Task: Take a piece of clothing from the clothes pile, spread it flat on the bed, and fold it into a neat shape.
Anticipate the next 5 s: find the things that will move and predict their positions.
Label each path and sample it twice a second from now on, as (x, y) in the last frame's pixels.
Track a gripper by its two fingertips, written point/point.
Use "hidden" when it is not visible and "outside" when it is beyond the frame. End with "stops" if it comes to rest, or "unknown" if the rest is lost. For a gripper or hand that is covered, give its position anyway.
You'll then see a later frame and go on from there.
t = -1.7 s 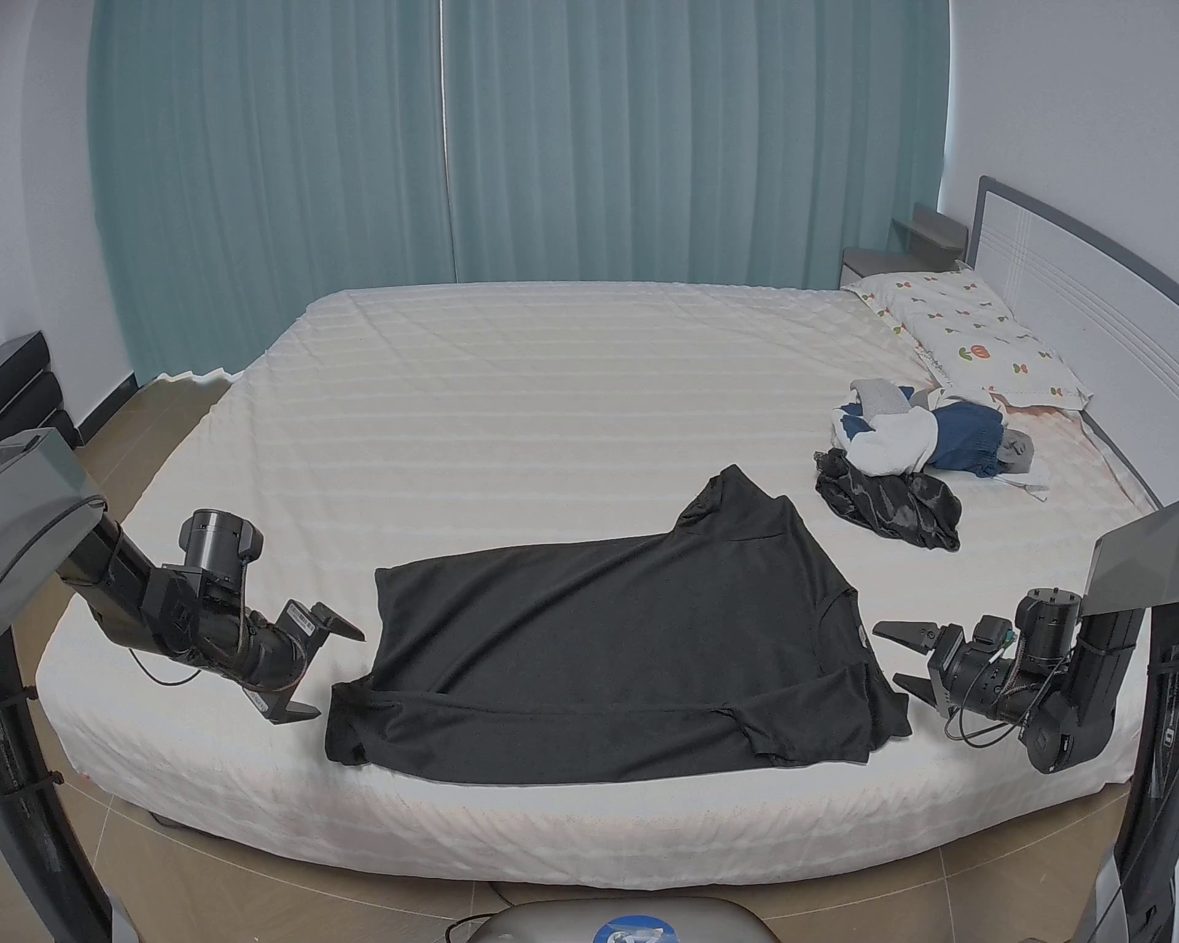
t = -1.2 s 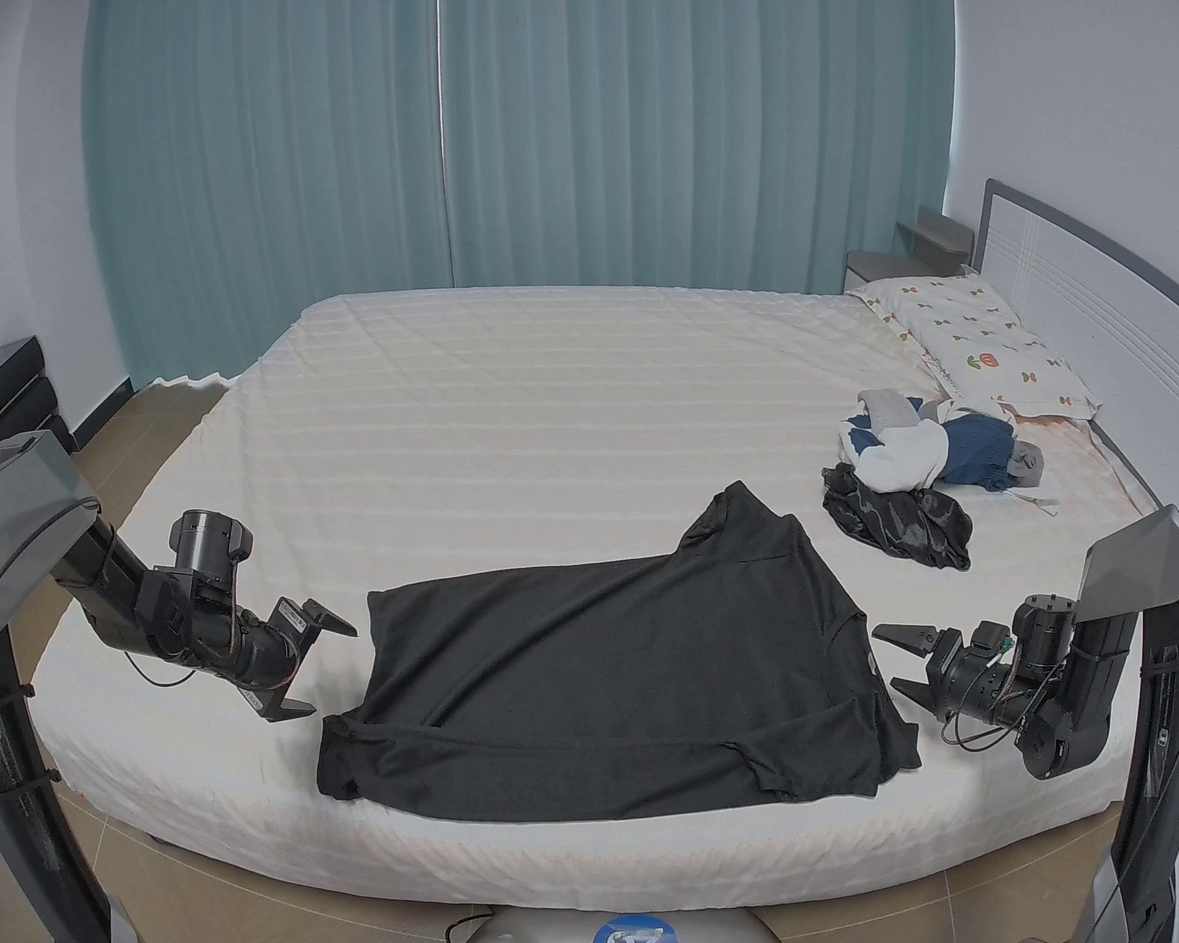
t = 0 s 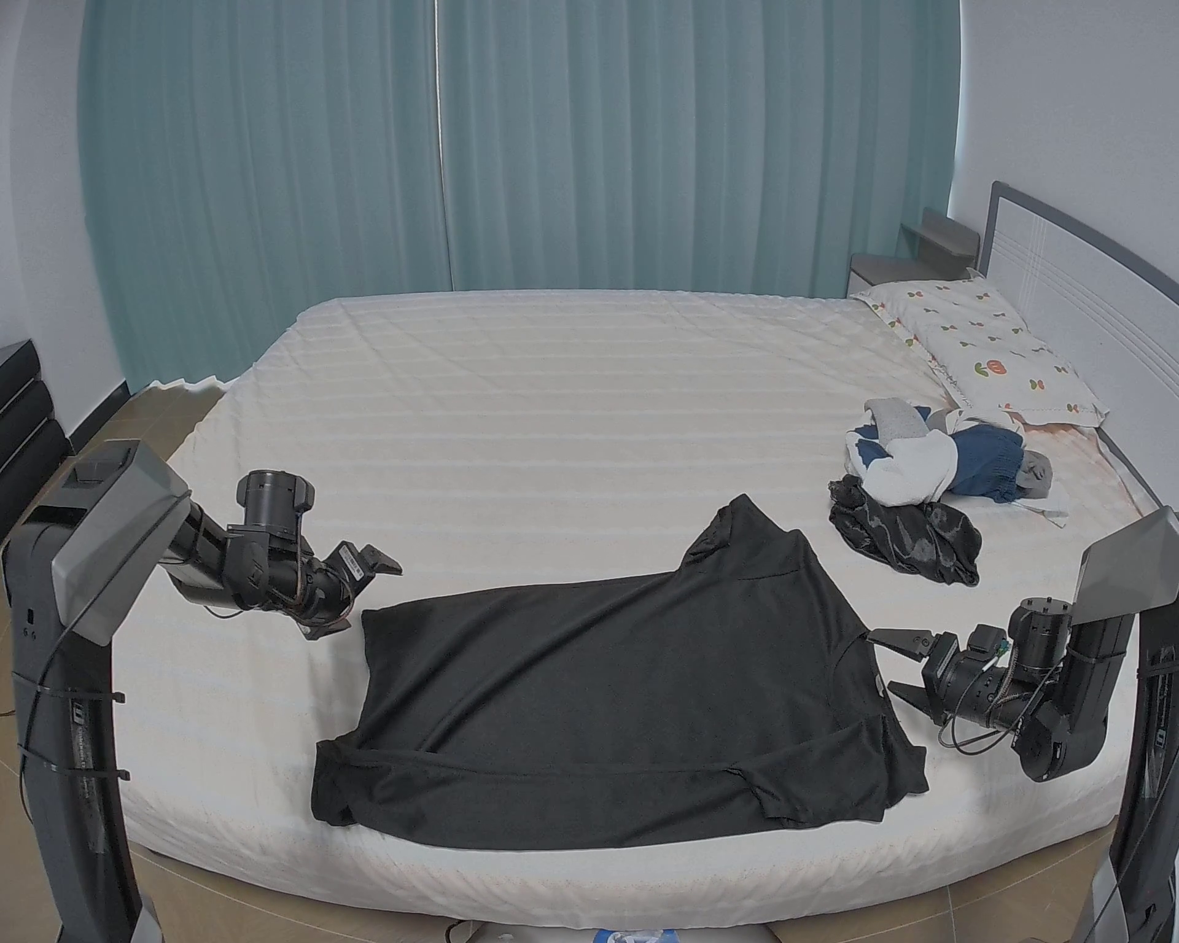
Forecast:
robot's left gripper: (350, 621)/(399, 570) (362, 633)/(411, 586) (374, 591)/(376, 588) (363, 569)/(365, 566) (351, 580)/(367, 560) (321, 602)/(357, 544) (323, 682)/(364, 620) (328, 730)/(386, 681) (328, 731)/(389, 686) (349, 714)/(353, 712) (336, 703)/(340, 701)

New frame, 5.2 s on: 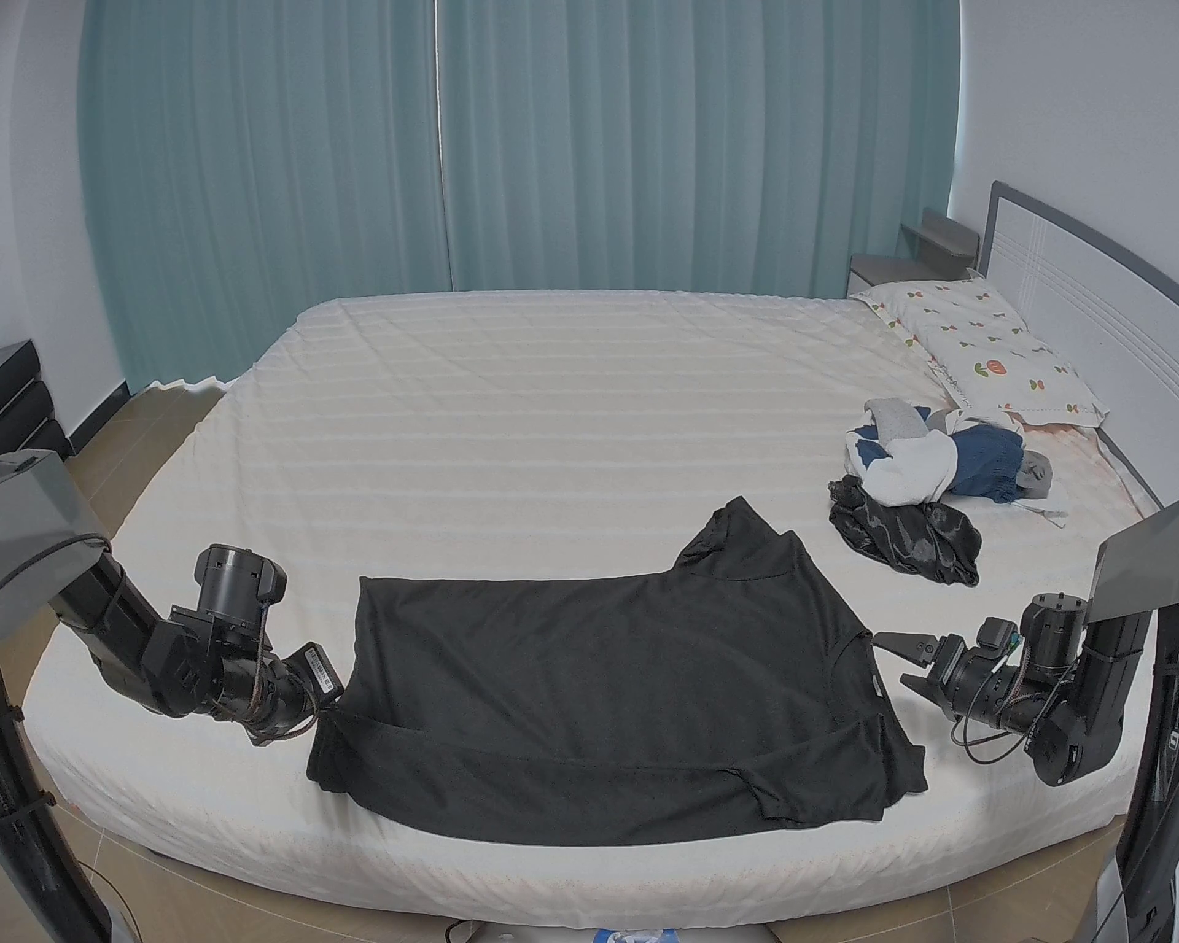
robot's left gripper: (330, 704)/(334, 701) (324, 705)/(328, 703) (324, 705)/(327, 702) (324, 705)/(327, 703) (323, 709)/(327, 706) (317, 712)/(321, 710) (299, 733)/(303, 732) (286, 764)/(291, 762) (276, 796)/(281, 796) (271, 807)/(276, 807) (287, 772)/(291, 771)
robot's right gripper: (880, 632)/(906, 671) (855, 654)/(889, 679) (837, 691)/(879, 698) (850, 719)/(870, 718) (873, 712)/(875, 712) (878, 691)/(880, 691) (894, 688)/(896, 688) (923, 688)/(925, 688) (923, 709)/(925, 708) (924, 730)/(926, 729) (909, 721)/(911, 720)

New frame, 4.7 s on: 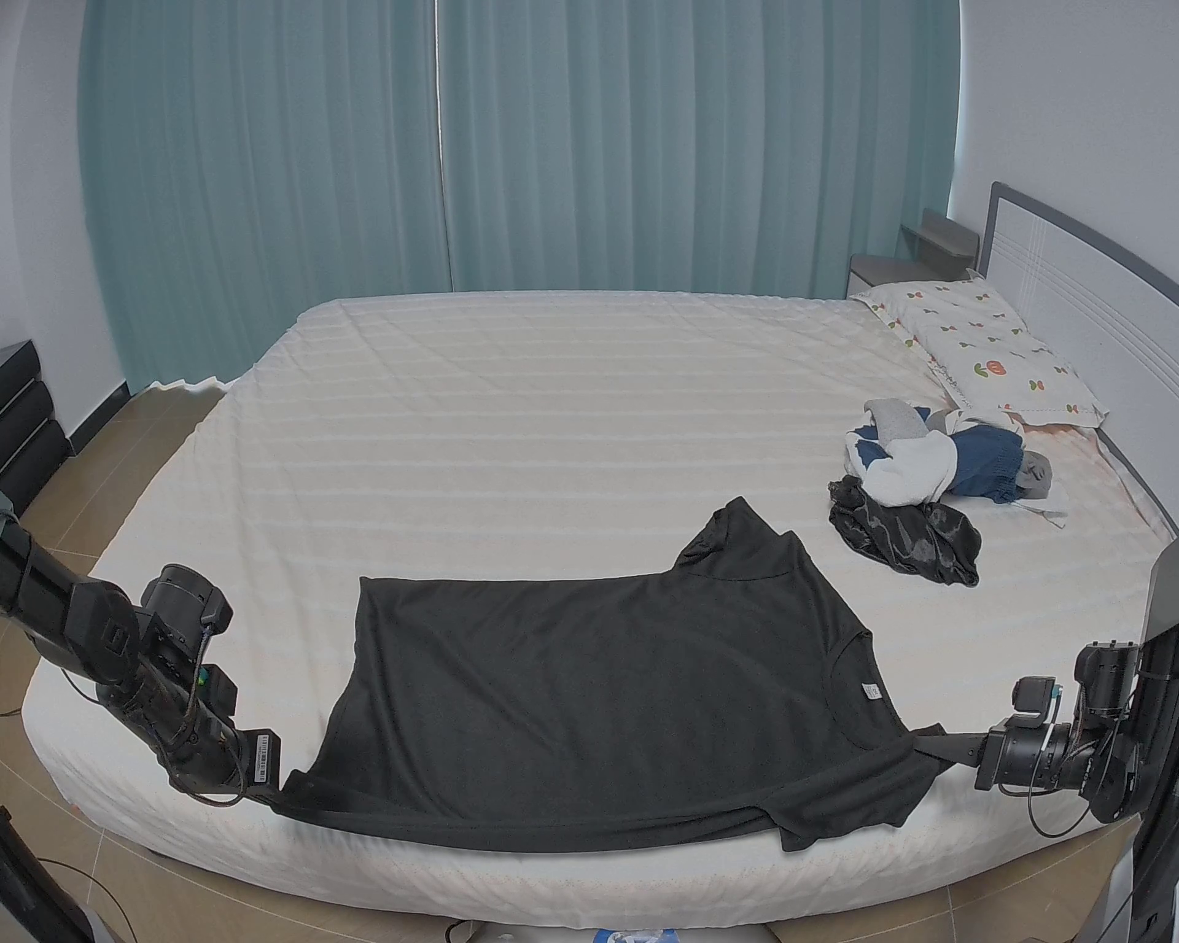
robot's left gripper: (275, 800)/(280, 800) (297, 752)/(301, 750) (315, 738)/(319, 736) (328, 731)/(331, 729) (332, 725)/(336, 722) (334, 723)/(338, 721) (305, 742)/(369, 696) (303, 732)/(362, 680) (303, 717)/(359, 661) (313, 641)/(363, 582) (345, 577)/(389, 527)
robot's right gripper: (920, 735)/(922, 735) (902, 708)/(904, 707) (895, 684)/(897, 685) (884, 686)/(886, 686) (874, 678)/(876, 679) (864, 683)/(867, 683) (855, 674)/(889, 687) (892, 648)/(915, 682) stops

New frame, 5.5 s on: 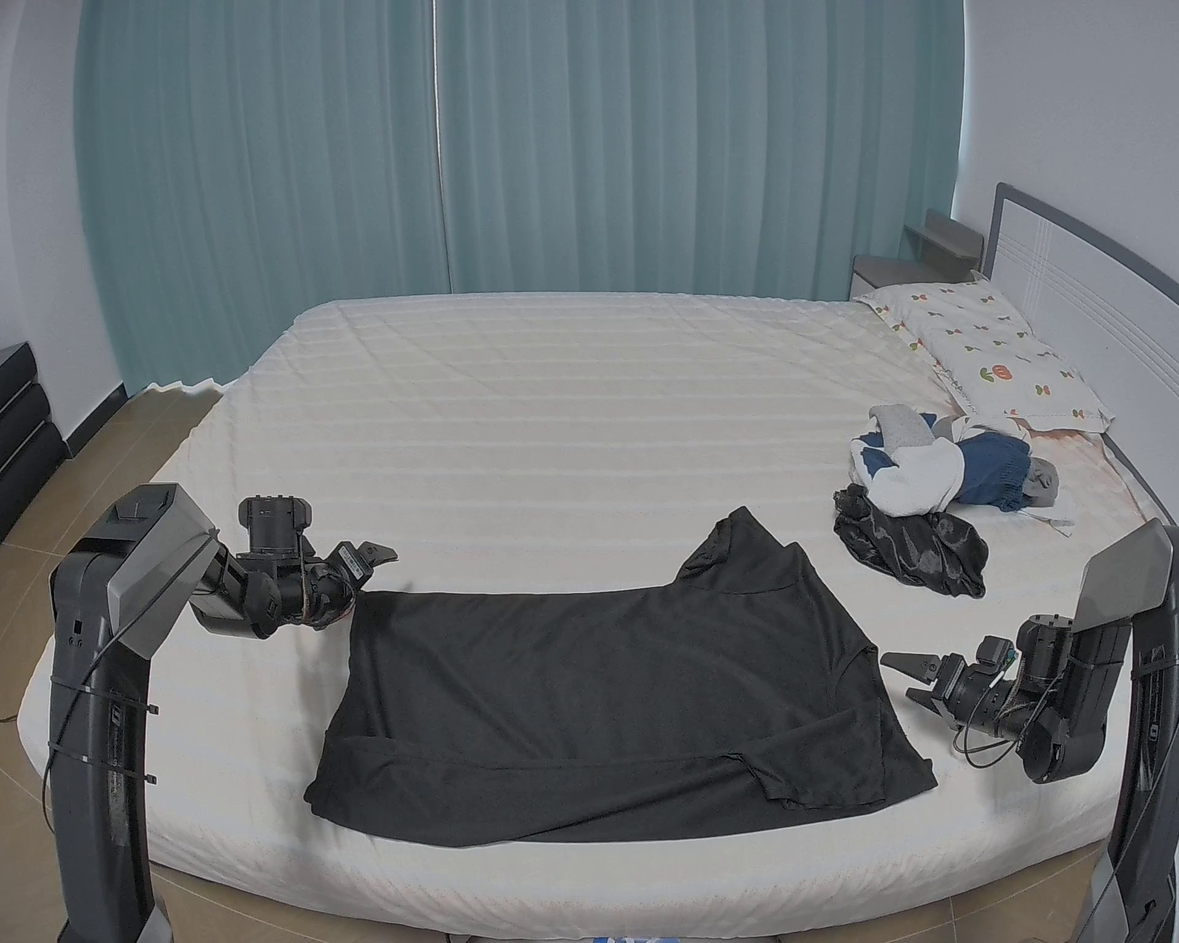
robot's left gripper: (353, 602)/(395, 556) (361, 601)/(389, 571) (373, 596)/(375, 594) (368, 596)/(371, 594) (367, 594)/(370, 591) (367, 593)/(370, 591) (367, 591)/(369, 588) (351, 557)/(353, 555) (343, 564)/(345, 561) (333, 577)/(335, 574) (327, 613)/(330, 611)
robot's right gripper: (888, 652)/(912, 685) (888, 652)/(913, 685) (885, 626)/(912, 658) (832, 556)/(875, 585) (786, 526)/(837, 550) (790, 540)/(813, 550) (814, 538)/(817, 540) (824, 512)/(827, 514) (831, 546)/(834, 548) (836, 577)/(839, 578) (844, 610)/(847, 611)

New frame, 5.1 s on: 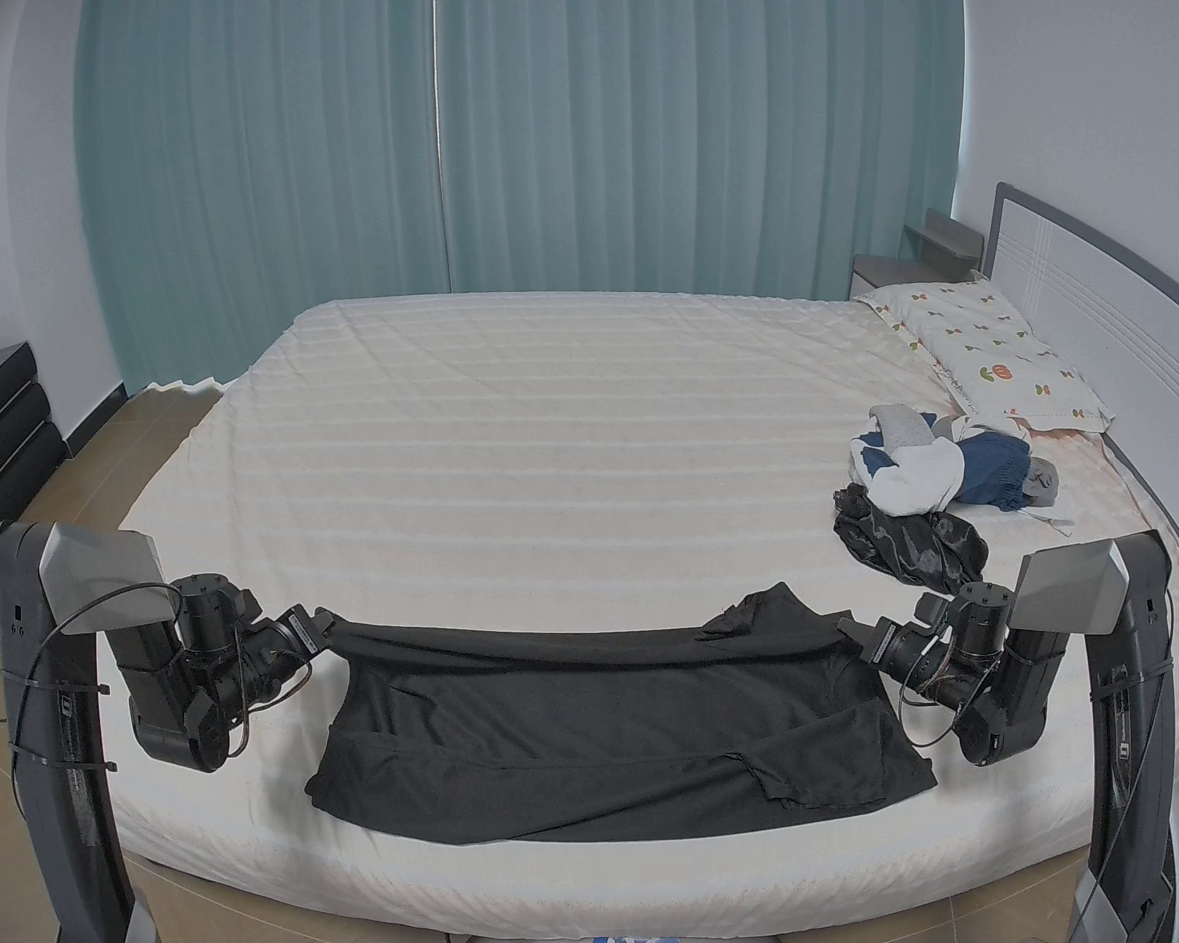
black T-shirt: (619, 726) (613, 701) (612, 699) (613, 707) (615, 720) (617, 735) stops
robot's left gripper: (327, 618)/(330, 616) (329, 567)/(331, 564) (346, 564)/(349, 562) (350, 580)/(352, 577) (334, 607)/(337, 605) (327, 652)/(330, 651) (328, 704)/(331, 704) (317, 719)/(352, 718) (295, 713)/(345, 707) (301, 650)/(338, 614) (331, 656)/(373, 618)
robot's right gripper: (845, 615)/(848, 616) (862, 544)/(864, 546) (862, 537)/(864, 539) (858, 559)/(860, 561) (865, 587)/(866, 589) (874, 622)/(875, 623) (873, 670)/(875, 671) (868, 687)/(873, 688) (865, 656)/(903, 670) (869, 611)/(899, 638) (859, 612)/(888, 642)

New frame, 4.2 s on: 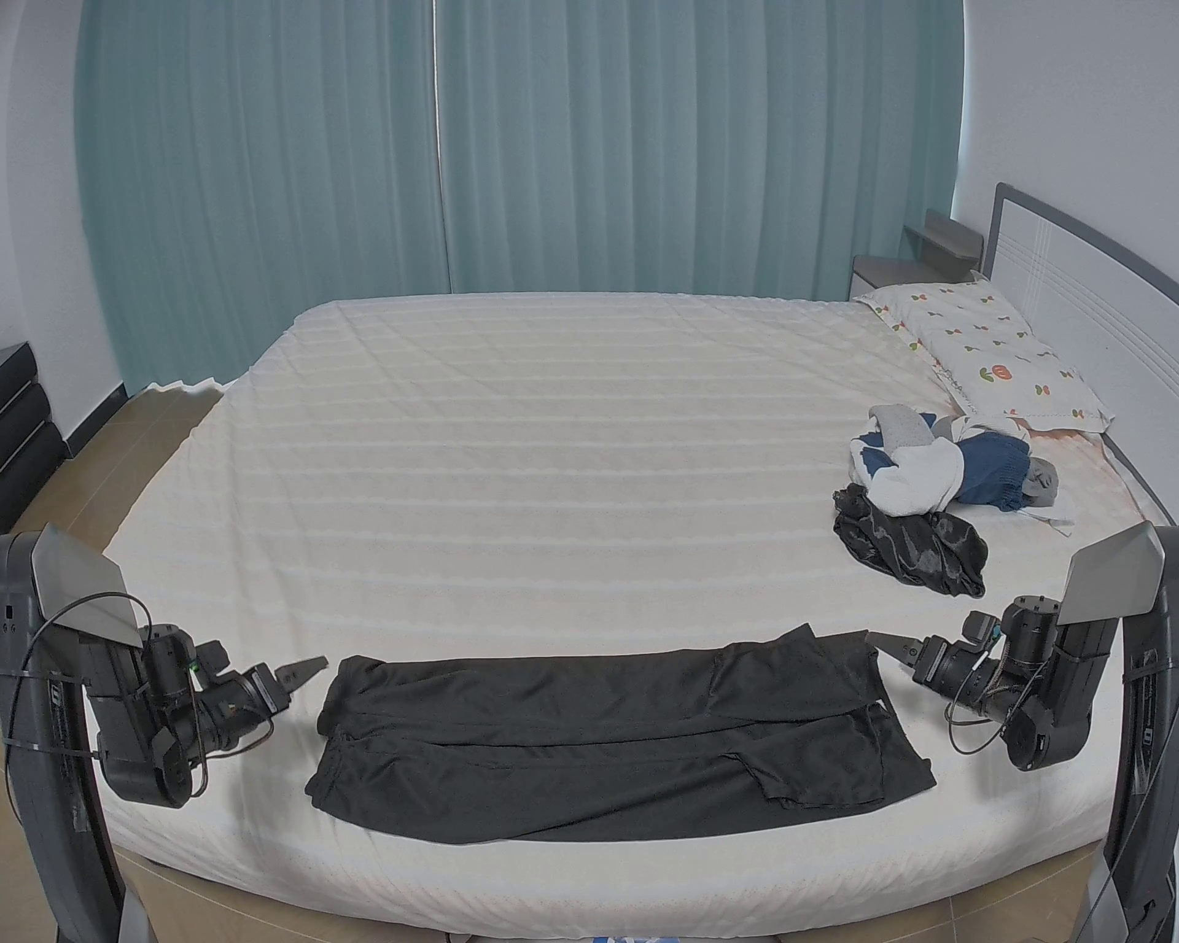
robot's left gripper: (284, 685)/(325, 661) (324, 658)/(364, 621) (338, 661)/(382, 624) (352, 653)/(365, 643) (341, 648)/(343, 646) (333, 648)/(336, 646) (333, 649)/(336, 646) (333, 648)/(336, 646) (333, 647)/(335, 644) (324, 661)/(359, 622) (328, 668)/(376, 632)
robot's right gripper: (873, 630)/(907, 651) (861, 613)/(890, 642) (859, 611)/(888, 640) (861, 608)/(889, 638) (858, 603)/(888, 634) (844, 617)/(876, 647) (837, 616)/(868, 645) (860, 625)/(862, 626) (867, 617)/(869, 618) (864, 625)/(866, 626) (862, 625)/(864, 627)

